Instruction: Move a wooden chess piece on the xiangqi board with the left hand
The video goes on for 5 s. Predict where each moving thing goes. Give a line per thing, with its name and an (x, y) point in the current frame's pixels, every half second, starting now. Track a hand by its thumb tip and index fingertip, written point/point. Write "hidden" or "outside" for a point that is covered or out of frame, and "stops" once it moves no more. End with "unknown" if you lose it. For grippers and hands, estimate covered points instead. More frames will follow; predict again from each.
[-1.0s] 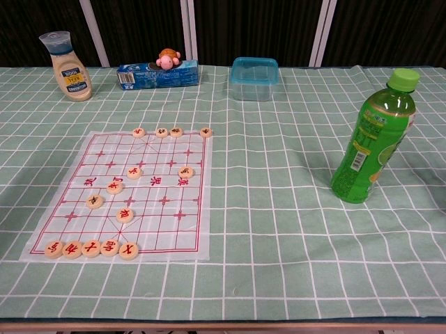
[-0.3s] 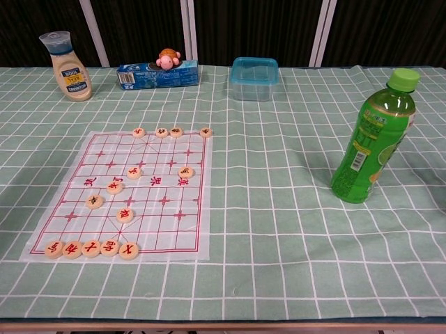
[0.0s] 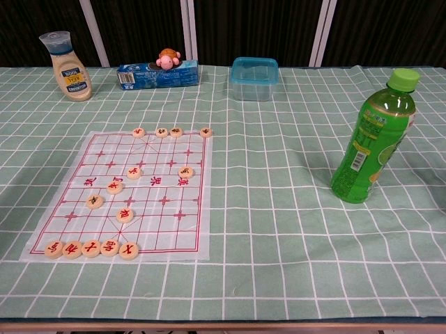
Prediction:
round wooden chess piece with red character: (114, 187) (114, 187) (114, 187) (114, 187) (114, 187) (114, 187) (114, 187) (114, 188) (113, 189) (115, 185) (119, 177)
left robot hand: outside outside (0, 136)/(22, 97) (51, 166)/(67, 134) (87, 183)/(97, 161) (103, 191)/(109, 172) (109, 193)/(116, 177) (109, 196)/(117, 179) (110, 197)/(117, 181) (113, 193)/(120, 178) (117, 184)/(124, 170)

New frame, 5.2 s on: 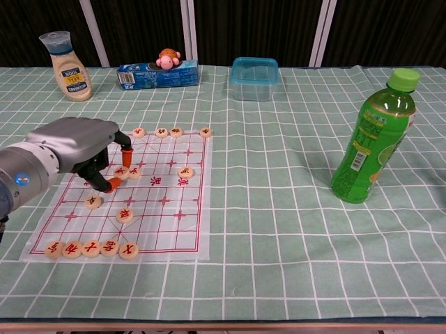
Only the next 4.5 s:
round wooden chess piece with red character: (121, 173) (135, 174) (139, 181) (138, 184) (140, 184) (145, 184) (149, 183) stops
left robot hand: (119, 180)/(126, 166) (132, 181)/(140, 167) (137, 188)/(144, 174) (136, 191)/(143, 177) (138, 191)/(145, 178) (144, 190)/(151, 177) (147, 190)/(153, 176) (148, 191)/(153, 177) (146, 193)/(154, 175) (144, 163)/(157, 127)

